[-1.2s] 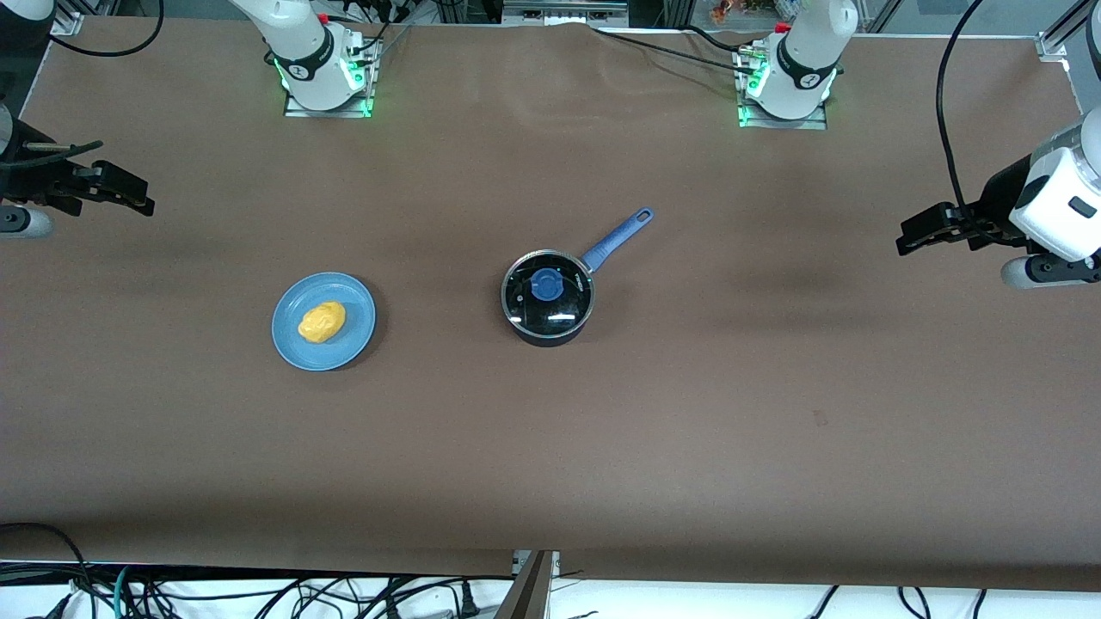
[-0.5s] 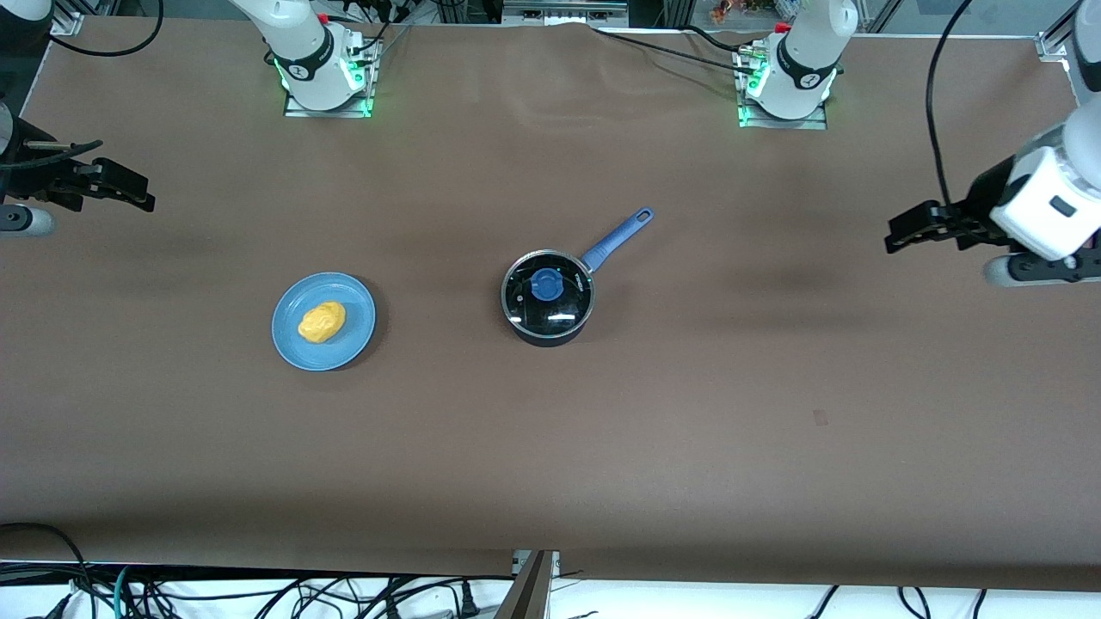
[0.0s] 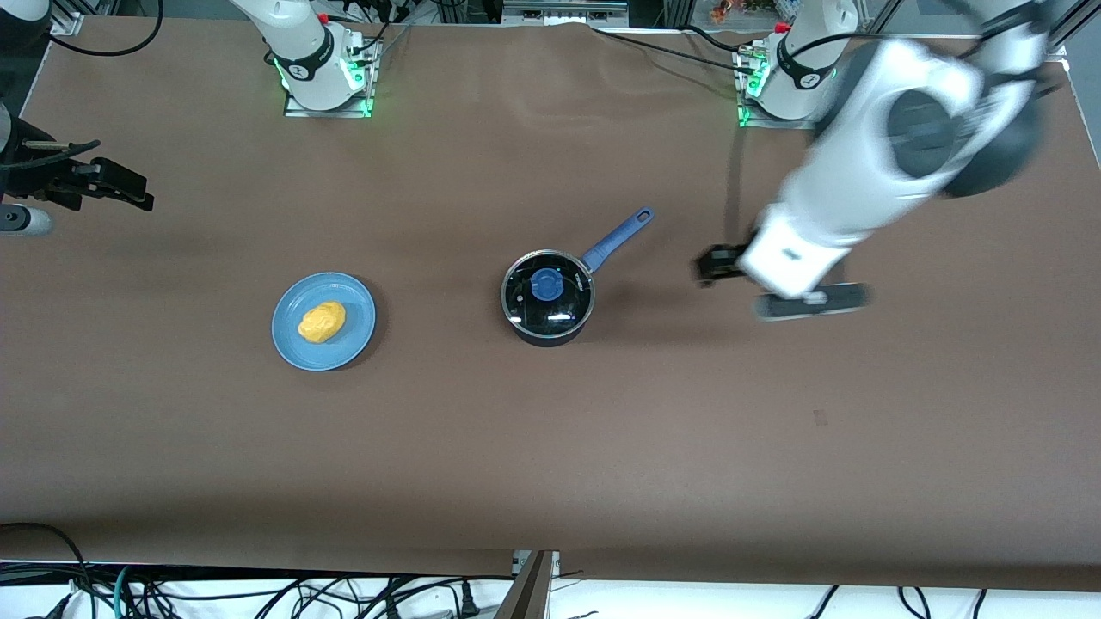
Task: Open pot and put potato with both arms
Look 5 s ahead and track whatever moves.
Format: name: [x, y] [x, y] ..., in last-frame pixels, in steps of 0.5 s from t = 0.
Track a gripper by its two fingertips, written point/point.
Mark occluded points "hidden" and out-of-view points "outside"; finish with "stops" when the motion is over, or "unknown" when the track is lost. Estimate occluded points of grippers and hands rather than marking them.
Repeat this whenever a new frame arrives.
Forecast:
glass lid with blue knob: [547, 294] [547, 294] [547, 294] [547, 294] [547, 294] [581, 309] [705, 339] [790, 358] [801, 365] [813, 371] [814, 371]
yellow potato: [322, 322] [322, 322] [322, 322] [322, 322] [322, 322] [322, 322] [315, 318] [362, 312] [452, 306] [543, 301] [549, 304]
robot's left gripper: [704, 280]/[762, 274] [570, 292]/[620, 282] [534, 291]/[582, 282] [525, 289]/[572, 281] [532, 291]/[562, 286] [538, 292]/[570, 287] [702, 343]/[737, 345] [818, 365]/[849, 371] [810, 363]/[840, 369] [814, 354]/[861, 362] [868, 285]/[926, 293]
robot's right gripper: [83, 205]/[149, 205] [111, 206]/[172, 206] [200, 252]/[255, 266] [286, 303]/[325, 331] [305, 307]/[338, 336] [313, 313]/[334, 331] [310, 311]/[331, 330] [317, 288]/[342, 310] [472, 277]/[488, 304] [541, 285]/[554, 311] [543, 283]/[559, 314]

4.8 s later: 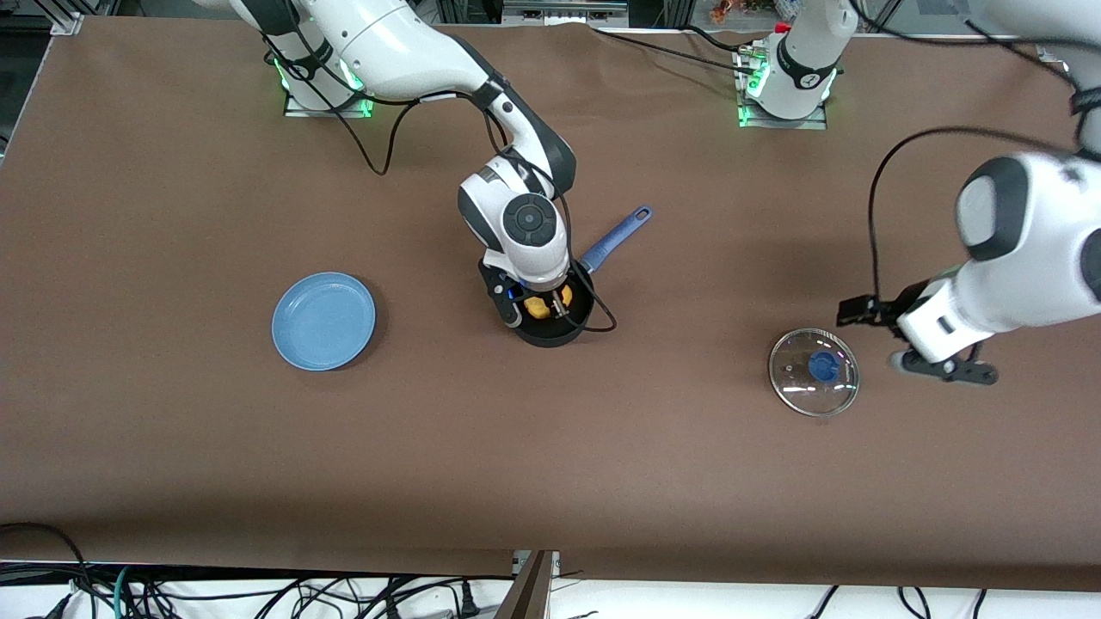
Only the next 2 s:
robot's left gripper: [840, 320]/[893, 330] [905, 252]/[971, 260] [916, 236]/[983, 239] stops
robot's right gripper: [544, 286]/[556, 311] [540, 281]/[560, 320] [443, 264]/[477, 306] [235, 260]/[290, 287] [127, 255]/[186, 260]

